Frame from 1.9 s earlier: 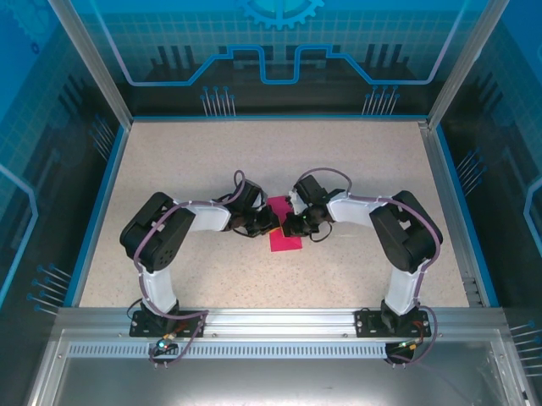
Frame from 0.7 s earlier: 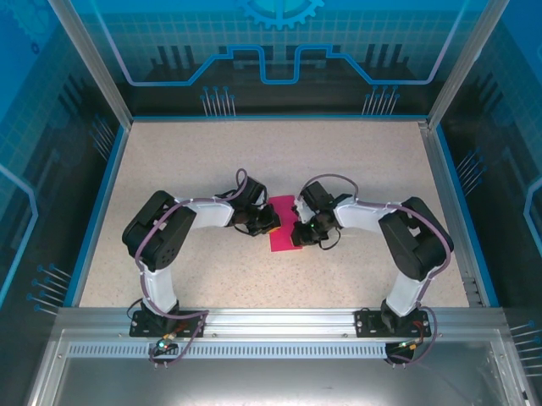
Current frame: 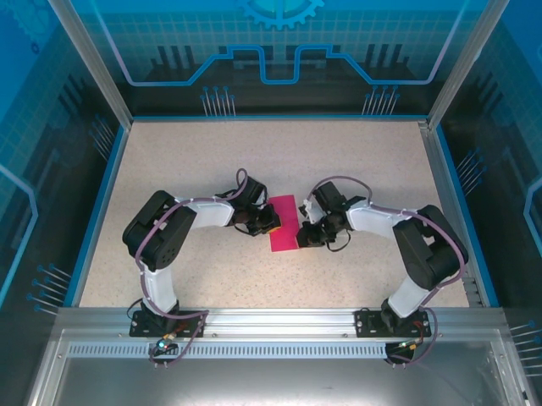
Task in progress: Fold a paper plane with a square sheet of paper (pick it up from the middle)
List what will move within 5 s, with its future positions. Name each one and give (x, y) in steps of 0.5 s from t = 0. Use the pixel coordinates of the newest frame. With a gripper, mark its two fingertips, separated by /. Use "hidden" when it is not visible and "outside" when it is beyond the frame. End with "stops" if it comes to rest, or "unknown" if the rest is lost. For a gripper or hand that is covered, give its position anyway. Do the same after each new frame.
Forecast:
robot's left gripper: (277, 227)/(278, 227) (277, 227)/(278, 227) (277, 227)/(278, 227) (277, 228)/(278, 227) (277, 228)/(278, 227) (277, 227)/(278, 227) (277, 227)/(279, 227) (277, 228)/(278, 227) (277, 228)/(278, 227) (276, 220)/(282, 217) (266, 230)/(273, 225)
robot's right gripper: (298, 245)/(299, 245) (285, 236)/(286, 236) (293, 244)/(294, 244) (300, 245)/(301, 245) (292, 236)/(293, 236) (302, 248)/(304, 248) (289, 232)/(290, 232) (287, 236)/(288, 236) (302, 249)/(303, 249) (297, 223)/(300, 223) (287, 217)/(293, 217)

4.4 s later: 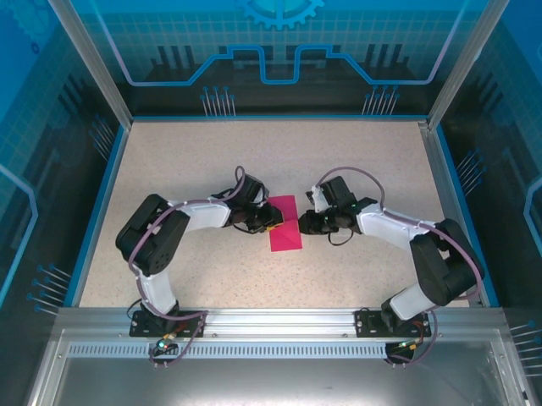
pink sheet of paper: (284, 223) (284, 223) (284, 223) (284, 223) (285, 223) (285, 223) (283, 222) (257, 198) (230, 185) (232, 192) (249, 201)
robot's left gripper: (277, 225)/(282, 222) (265, 230)/(273, 225) (267, 231)/(274, 226) (270, 229)/(278, 224) (276, 225)/(284, 219) (282, 222)/(286, 219) (281, 224)/(282, 223) (258, 197)/(259, 197) (231, 188)/(232, 188) (246, 198)/(246, 198) (258, 207)/(260, 208)
robot's right gripper: (299, 228)/(303, 228) (290, 216)/(297, 216) (287, 220)/(292, 220) (293, 221)/(294, 221) (296, 220)/(296, 220) (295, 220)/(296, 220) (300, 205)/(312, 205) (330, 205)/(351, 208) (343, 204)/(367, 209) (353, 202)/(376, 210) (357, 204)/(379, 214)

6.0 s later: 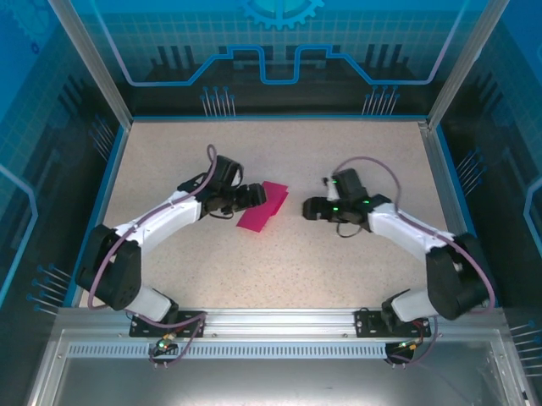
pink sheet of paper: (263, 206) (263, 206) (273, 217) (280, 225) (280, 223) (280, 222) (279, 222) (279, 222) (274, 217) stops
robot's left gripper: (242, 204)/(262, 198) (199, 225)/(221, 208) (195, 228)/(217, 210) (209, 227)/(231, 212) (252, 223)/(264, 217) (263, 219)/(274, 213) (264, 221)/(275, 214) (265, 222)/(276, 216) (266, 210)/(276, 205) (262, 216)/(271, 212) (262, 217)/(270, 213)
robot's right gripper: (306, 210)/(326, 212) (238, 206)/(253, 204) (238, 216)/(252, 213) (261, 236)/(274, 231) (295, 230)/(312, 232) (295, 239)/(307, 243) (291, 238)/(299, 241) (297, 237)/(297, 237) (292, 230)/(292, 230) (284, 227)/(284, 227) (276, 222)/(276, 222)

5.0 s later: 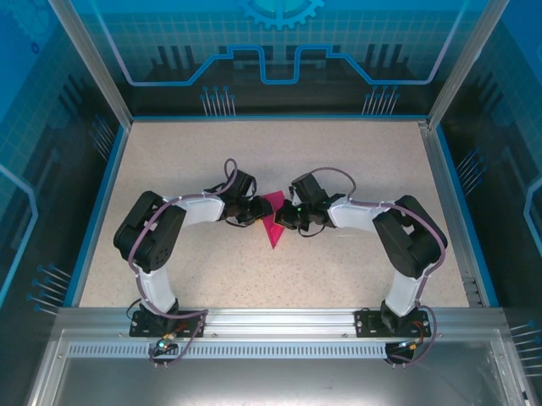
robot's left gripper: (262, 217)/(270, 213) (259, 210)/(267, 206) (260, 213)/(267, 209) (261, 214)/(268, 210) (261, 214)/(268, 210) (261, 214)/(268, 210) (260, 213)/(267, 209) (248, 210)/(255, 205) (248, 213)/(255, 208) (263, 217)/(265, 215) (264, 224)/(264, 224)
robot's right gripper: (276, 221)/(276, 221) (273, 222)/(273, 222) (272, 221)/(272, 221) (272, 223)/(272, 223) (272, 224)/(272, 224) (272, 223)/(272, 223) (271, 224)/(272, 224) (264, 220)/(272, 223) (267, 221)/(272, 223) (271, 223)/(271, 223) (271, 223)/(271, 223)

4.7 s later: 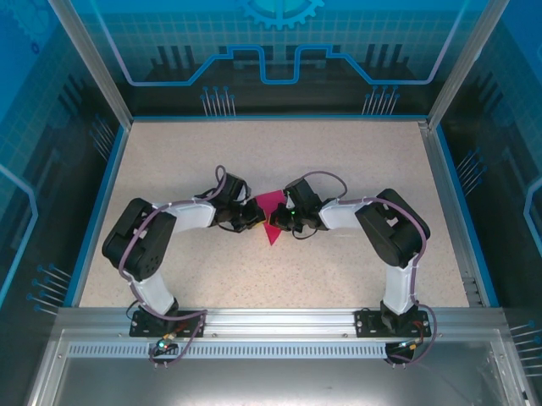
robot's right gripper: (271, 223)/(271, 223) (271, 223)/(271, 223) (271, 223)/(271, 223) (271, 223)/(271, 223) (270, 226)/(270, 226) (272, 242)/(272, 242) (272, 244)/(272, 244) (271, 242)/(271, 242) (271, 245)/(271, 245) (272, 228)/(272, 228) (276, 233)/(276, 233)

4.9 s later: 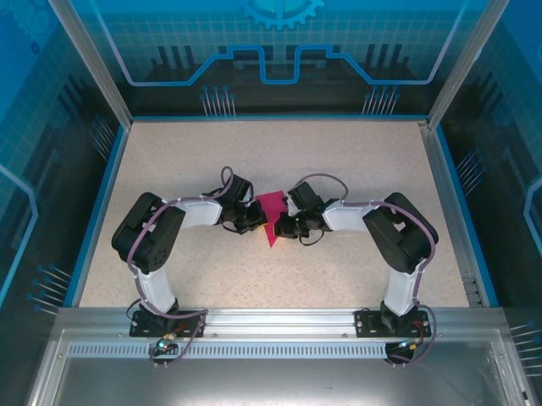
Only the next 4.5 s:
robot's right gripper: (276, 233)/(276, 233) (278, 227)/(278, 227) (282, 225)/(282, 225) (284, 215)/(284, 215) (288, 218)/(288, 218) (283, 211)/(283, 211) (288, 214)/(288, 214) (291, 205)/(291, 205) (277, 226)/(277, 226) (276, 226)/(276, 226)

